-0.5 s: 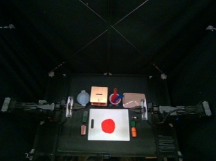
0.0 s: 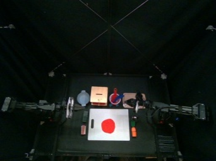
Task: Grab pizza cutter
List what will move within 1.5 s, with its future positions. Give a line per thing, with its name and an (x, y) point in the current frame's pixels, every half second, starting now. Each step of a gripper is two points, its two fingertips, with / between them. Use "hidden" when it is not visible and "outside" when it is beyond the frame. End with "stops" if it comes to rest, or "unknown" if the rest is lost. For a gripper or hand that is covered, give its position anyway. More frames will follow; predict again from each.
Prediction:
robot's right gripper: (125, 103)/(125, 103) (123, 97)/(126, 93) (119, 97)/(123, 93) (118, 100)/(122, 95)

